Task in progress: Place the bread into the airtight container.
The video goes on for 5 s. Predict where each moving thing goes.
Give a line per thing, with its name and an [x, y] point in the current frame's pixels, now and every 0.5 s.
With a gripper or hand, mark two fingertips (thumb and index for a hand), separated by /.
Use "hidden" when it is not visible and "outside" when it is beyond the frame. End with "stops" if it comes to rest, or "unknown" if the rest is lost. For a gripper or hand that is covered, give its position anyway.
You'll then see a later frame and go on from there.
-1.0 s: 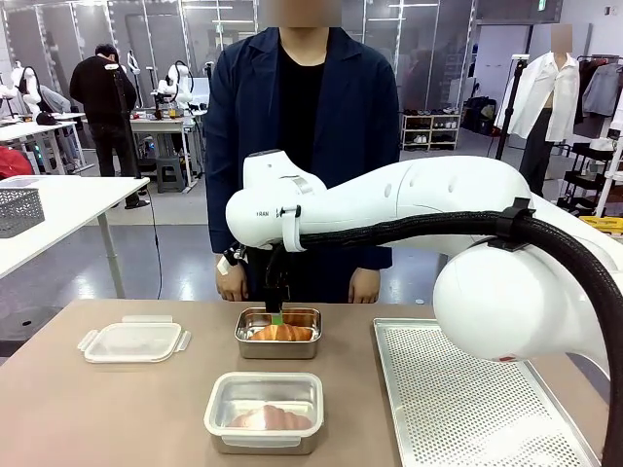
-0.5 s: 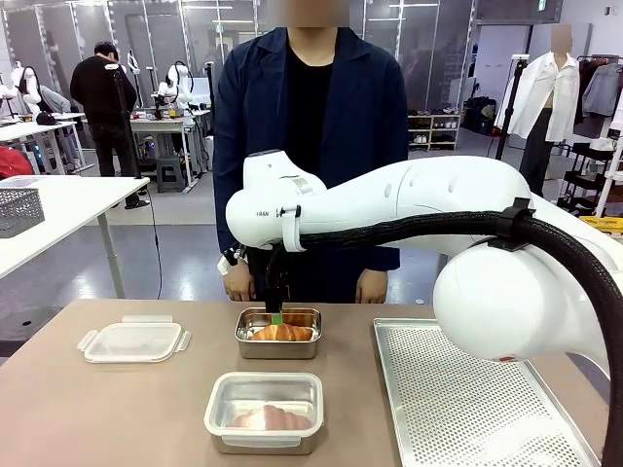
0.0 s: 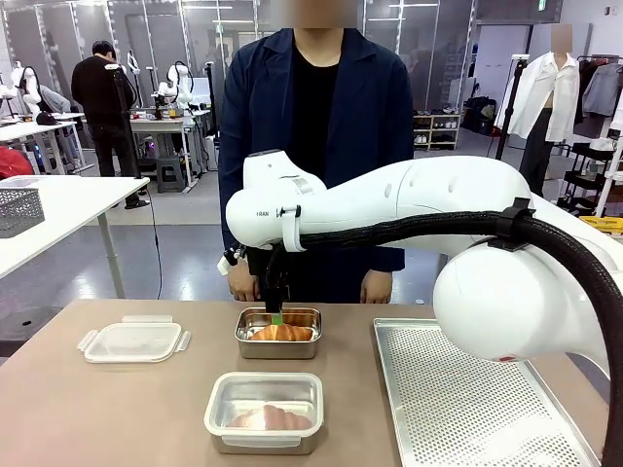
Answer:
clear plastic lid with white rim: [134, 341] [134, 341] [134, 341] [134, 341] [161, 323] [205, 293] [246, 276] [275, 311] [279, 321] stops
human hand on the left: [258, 298]/[251, 303] [251, 296]/[244, 302] [190, 300]/[183, 306] [129, 305]/[123, 311] [129, 292]/[124, 300] [168, 268]/[167, 279] [206, 258]/[206, 270] [237, 309]/[229, 313] [241, 325]/[231, 327] [266, 308]/[253, 328] [272, 302]/[281, 334]
human hand on the right: [362, 301]/[368, 306] [354, 300]/[360, 306] [295, 294]/[297, 307] [235, 288]/[234, 308] [229, 279]/[227, 299] [259, 267]/[256, 284] [288, 267]/[286, 281] [314, 311]/[319, 326] [316, 322]/[325, 337] [293, 305]/[287, 328] [289, 304]/[269, 331]
robot's right gripper: [286, 301]/[278, 323] [298, 274]/[289, 295] [362, 205]/[344, 220] [493, 160]/[461, 171] outside outside stops

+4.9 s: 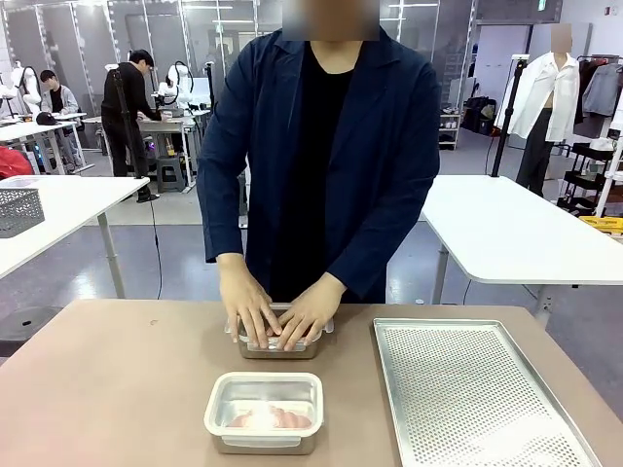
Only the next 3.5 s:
human hand on the left: [272, 303]/[280, 333] [274, 301]/[281, 337] [268, 326]/[261, 350] [256, 344]/[261, 353] [221, 319]/[222, 339] [216, 307]/[213, 327] [219, 303]/[214, 315] [221, 299]/[215, 306]
human hand on the right: [288, 305]/[270, 332] [290, 302]/[268, 327] [290, 329]/[286, 341] [310, 339]/[293, 345] [356, 300]/[355, 322] [354, 292]/[358, 312] [338, 294]/[343, 307] [325, 296]/[330, 303]

